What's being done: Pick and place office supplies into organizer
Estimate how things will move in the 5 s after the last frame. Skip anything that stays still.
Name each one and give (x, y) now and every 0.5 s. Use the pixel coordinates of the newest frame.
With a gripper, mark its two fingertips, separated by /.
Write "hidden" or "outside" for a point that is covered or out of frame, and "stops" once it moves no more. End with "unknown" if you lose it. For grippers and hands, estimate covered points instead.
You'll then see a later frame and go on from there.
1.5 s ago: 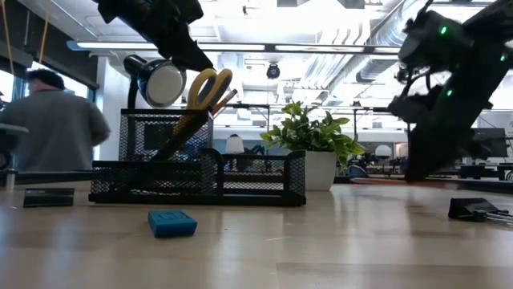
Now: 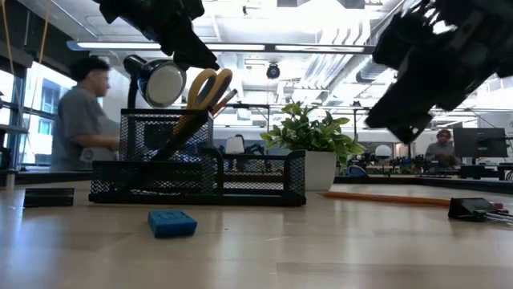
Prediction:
orange pencil: (410, 200) (410, 200) (410, 200) (410, 200) (410, 200) (410, 200) (410, 200) (405, 199) (398, 198) (405, 109) (355, 192)
robot's left gripper: (217, 58)/(214, 50) (214, 61)/(212, 53) (216, 59)/(215, 50) (221, 67)/(220, 58) (221, 64)/(219, 54) (225, 59)/(223, 49) (224, 62)/(223, 51) (226, 70)/(225, 60) (226, 70)/(225, 60) (225, 66)/(223, 55) (202, 35)/(198, 23)
robot's right gripper: (368, 120)/(365, 125) (350, 84)/(348, 87) (334, 61)/(333, 62) (329, 86)/(329, 86) (399, 102)/(399, 102) (457, 174)/(457, 174) (455, 212)/(452, 211) (452, 214)/(451, 213) (446, 204)/(446, 204) (438, 113)/(438, 113) (360, 29)/(360, 29)

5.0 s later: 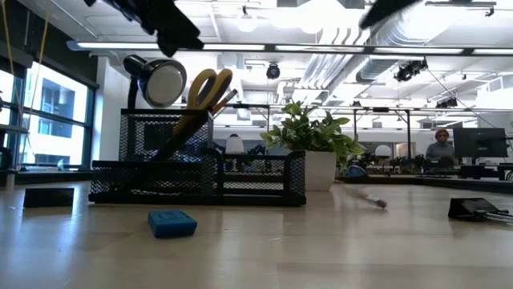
orange pencil: (355, 192) (342, 194) (329, 196) (329, 196) (337, 195) stops
robot's left gripper: (202, 35)/(198, 23) (192, 39)/(188, 28) (194, 38)/(190, 27) (199, 53)/(196, 42) (199, 53)/(196, 42) (200, 52)/(196, 41) (204, 48)/(201, 37) (204, 47)/(201, 36) (206, 44)/(203, 33) (208, 42)/(205, 31) (216, 28)/(212, 17)
robot's right gripper: (360, 29)/(360, 29) (351, 85)/(351, 86) (347, 184)/(352, 185) (342, 205)/(347, 201) (393, 214)/(395, 210) (441, 207)/(442, 206) (421, 192)/(422, 190) (405, 193)/(407, 190) (383, 206)/(386, 203) (375, 198)/(378, 195) (378, 203)/(383, 201)

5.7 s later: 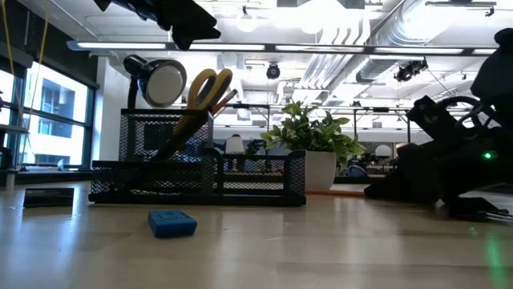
orange pencil: (338, 193) (322, 149) (305, 105) (271, 64) (212, 27) (196, 50) (190, 89) (186, 122) (184, 130) (182, 138) (181, 140)
robot's left gripper: (219, 23)/(215, 12) (217, 21)/(212, 9) (211, 14)/(205, 1) outside (167, 14)/outside (162, 12)/outside outside outside (178, 6)/outside outside outside
robot's right gripper: (372, 205)/(376, 204) (370, 199)/(370, 199) (347, 117)/(347, 117) (302, 31)/(302, 31) (243, 9)/(243, 10) (237, 13)/(237, 14) (226, 60)/(226, 62) (208, 48)/(212, 55) (212, 24)/(218, 33) (212, 4)/(223, 16) (220, 7)/(233, 24)

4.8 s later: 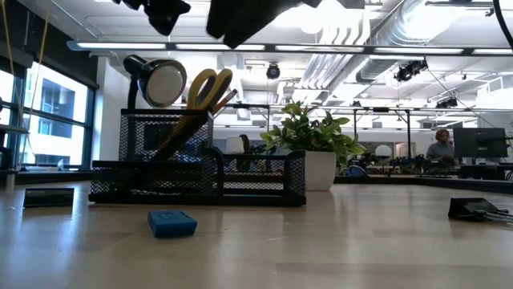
robot's left gripper: outside outside outside outside outside (150, 3)/outside outside (4, 117)/outside (27, 123)/outside (71, 133)/outside (75, 156)/(2, 162)
robot's right gripper: (215, 36)/(228, 45) outside outside (225, 40)/(227, 50) (330, 16)/(325, 31) (357, 42)/(349, 54) (355, 36)/(347, 46) (352, 36)/(345, 45) (364, 39)/(354, 51) (359, 43)/(350, 54) (354, 48)/(346, 58)

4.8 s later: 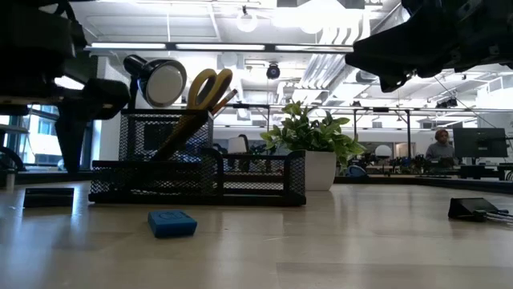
robot's left gripper: (68, 156)/outside (74, 156)/outside (66, 161)/outside (11, 175)/outside outside outside outside outside outside outside (18, 143)/outside

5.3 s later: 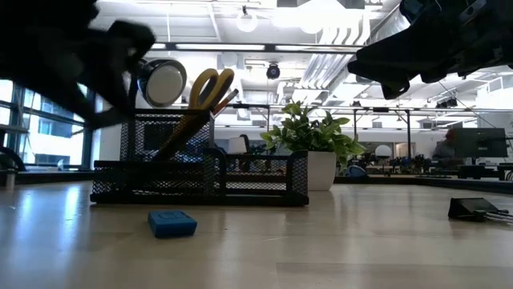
strip of staples: (110, 118) (139, 97) (148, 118) (147, 148) (144, 180) stops
robot's left gripper: (124, 97)/(98, 100) (170, 63)/(157, 66) (176, 96)/(165, 104) (180, 93)/(165, 102) (182, 86)/(161, 97) (129, 38)/(96, 34) outside outside outside outside outside
robot's right gripper: (357, 56)/(349, 66) (357, 56)/(349, 66) (357, 56)/(349, 66) (357, 57)/(349, 67) (358, 63)/(350, 73) (376, 76)/(368, 89) (350, 31)/(351, 44) (461, 137)/(465, 142) (431, 164)/(460, 169) (456, 197)/(494, 198) (465, 223)/(496, 218)

